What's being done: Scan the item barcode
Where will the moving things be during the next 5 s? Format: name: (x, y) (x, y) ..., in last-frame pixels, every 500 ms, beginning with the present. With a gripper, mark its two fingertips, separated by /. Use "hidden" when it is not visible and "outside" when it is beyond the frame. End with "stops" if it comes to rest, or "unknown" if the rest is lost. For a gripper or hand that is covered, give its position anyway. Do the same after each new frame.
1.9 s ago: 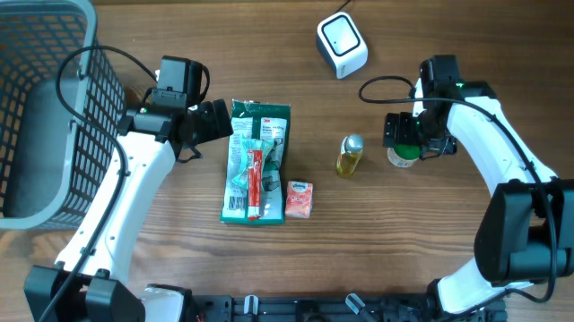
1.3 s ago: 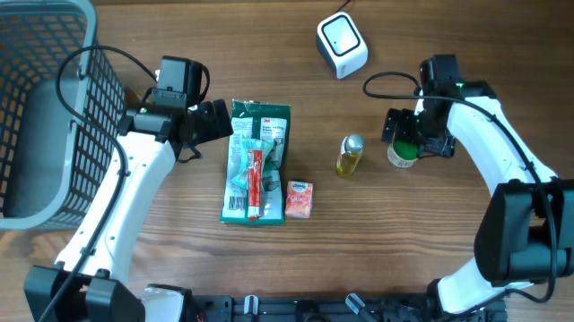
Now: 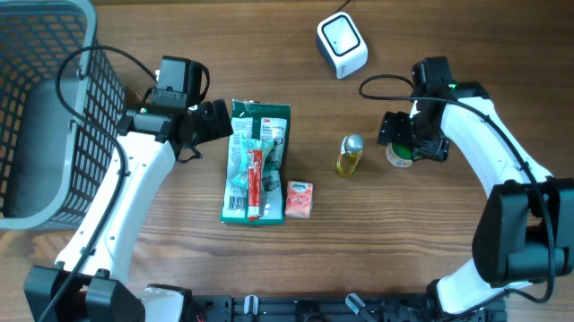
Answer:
white jar with green lid: (404, 151) (403, 150) (403, 149) (404, 148) (404, 148) (404, 148) (406, 149) (401, 138) stops
robot's right gripper: (383, 142)/(421, 153) (392, 145)/(419, 150) (387, 143)/(428, 144) (386, 145)/(425, 146) (385, 147)/(421, 148) (385, 144)/(421, 145) (392, 150)/(419, 150) (387, 132)/(414, 133) stops

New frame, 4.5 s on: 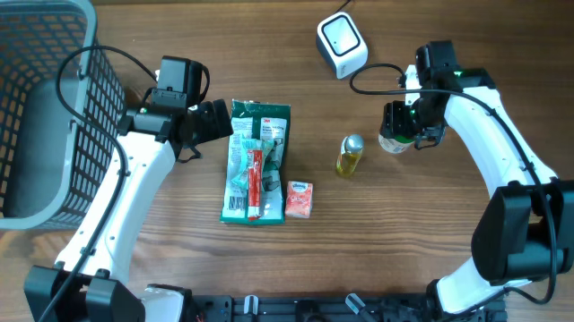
white jar with green lid: (398, 136) (398, 135) (398, 135) (403, 99) (391, 57) (370, 26) hidden hidden (334, 9) (385, 8) (444, 40)
robot's right gripper: (383, 132)/(411, 133) (383, 131)/(411, 133) (383, 131)/(411, 133) (391, 102)/(421, 101) (381, 56)/(409, 53) (349, 17)/(373, 12) outside outside (325, 2)/outside outside/(372, 0) (451, 60)/(481, 70)

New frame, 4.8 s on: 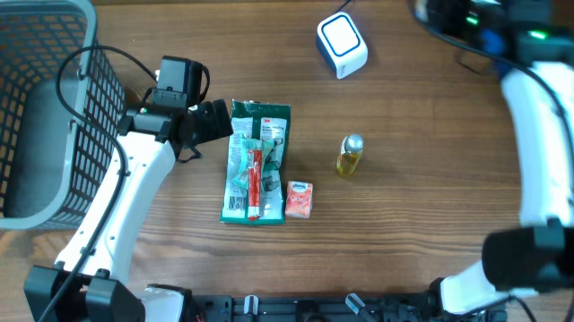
white jar with green lid: (432, 7) (466, 104) (478, 133) (486, 150) stops
robot's right gripper: (437, 14)/(467, 23) (458, 103)/(485, 115) (476, 137)/(504, 153) (473, 134)/(513, 158) (445, 79)/(485, 96) (344, 114)/(388, 121) (318, 128)/(363, 133) (314, 130)/(361, 133) (319, 128)/(366, 131) (328, 133)/(374, 140) (331, 142)/(365, 146)

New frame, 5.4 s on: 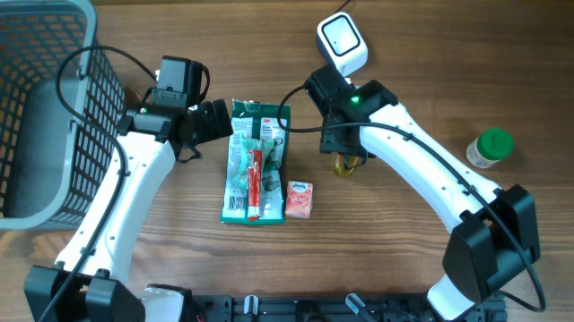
small bottle of yellow liquid with silver cap: (348, 156) (346, 156) (346, 156) (347, 156) (347, 156) (347, 156) (347, 156) (347, 156) (347, 152) (347, 145) (336, 142)
robot's right gripper: (335, 143)/(362, 146) (339, 146)/(360, 146) (332, 149)/(367, 142) (328, 148)/(371, 145) (333, 146)/(366, 146) (334, 146)/(365, 146) (335, 150)/(365, 150) (336, 150)/(361, 150) (338, 147)/(356, 147) (343, 139)/(360, 141) (340, 130)/(355, 132)

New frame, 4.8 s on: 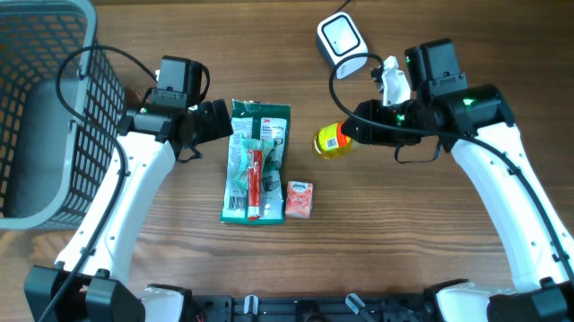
small bottle of yellow liquid with silver cap: (342, 138) (324, 151) (307, 182) (304, 190) (306, 198) (305, 201) (303, 195) (323, 161) hidden hidden hidden
robot's right gripper: (344, 129)/(359, 131) (329, 143)/(341, 143) (317, 174)/(323, 171) (317, 178)/(321, 173) (318, 182)/(322, 178) (319, 186)/(323, 183) (317, 182)/(321, 179) (326, 152)/(338, 150) (364, 66)/(384, 65) (349, 28)/(369, 25) (323, 18)/(337, 6)

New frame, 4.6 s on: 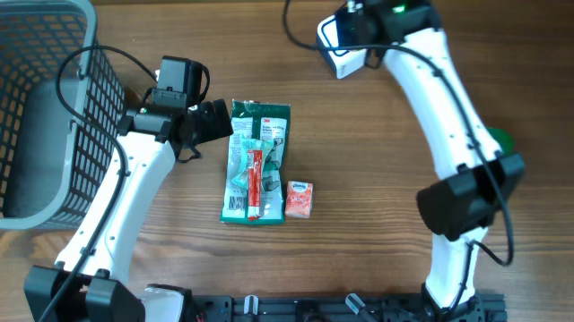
small bottle of yellow liquid with silver cap: hidden hidden hidden (363, 31) (426, 47) (471, 90) (484, 111) (480, 112) stops
robot's right gripper: (346, 27)/(365, 22) (324, 21)/(338, 9) (334, 33)/(344, 22) (338, 28)/(350, 17) (420, 18)/(444, 17) (483, 80)/(502, 87) (473, 95)/(504, 108) (469, 89)/(510, 106) (390, 79)/(435, 86) (318, 143)/(351, 145) (299, 183)/(323, 185)

